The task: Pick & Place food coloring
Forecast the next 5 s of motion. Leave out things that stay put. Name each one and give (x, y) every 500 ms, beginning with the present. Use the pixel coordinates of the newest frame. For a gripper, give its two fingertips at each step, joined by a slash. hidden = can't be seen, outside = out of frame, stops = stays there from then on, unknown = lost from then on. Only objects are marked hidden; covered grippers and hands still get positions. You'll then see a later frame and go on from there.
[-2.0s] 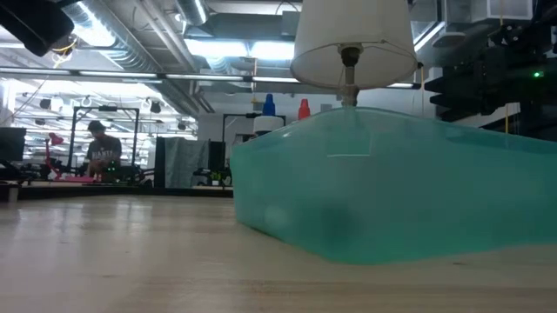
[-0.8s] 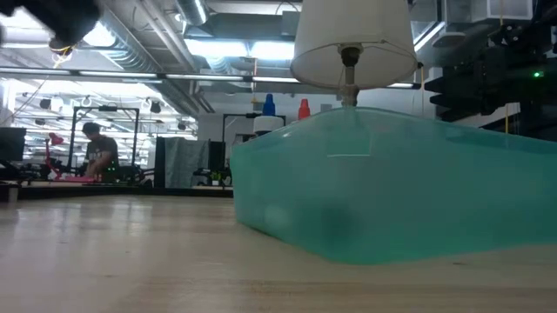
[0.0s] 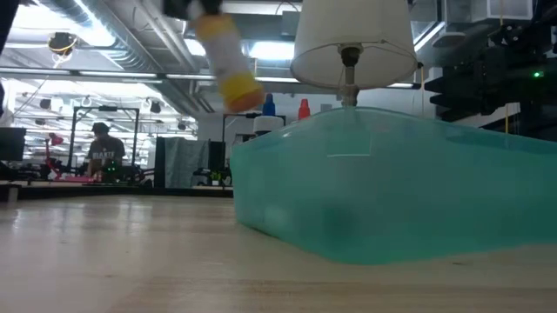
yellow food coloring bottle: (224, 53) (285, 59) (308, 106) (326, 146) (329, 165) (334, 172) stops
robot's left gripper: (201, 39)/(207, 22) (259, 45)/(267, 27) (297, 78)/(307, 63) (297, 116)/(305, 108) (293, 129)/(300, 125) (289, 134)/(294, 131) (275, 141)/(279, 138) (298, 116)/(306, 106) (306, 55)/(315, 40) (263, 34)/(266, 0) (174, 82)/(168, 69)

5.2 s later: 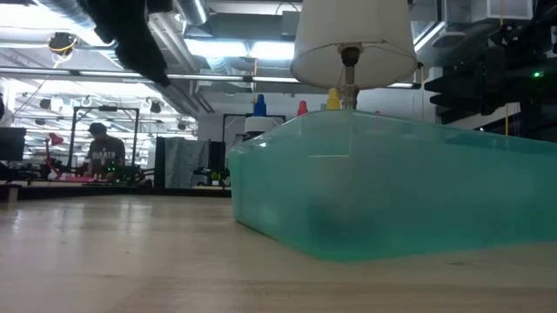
robot's left gripper: (170, 87)/(167, 71) (153, 102)/(160, 85) (160, 93)/(167, 68) (147, 114)/(159, 95) (147, 112)/(158, 100) (148, 103)/(161, 93) stops

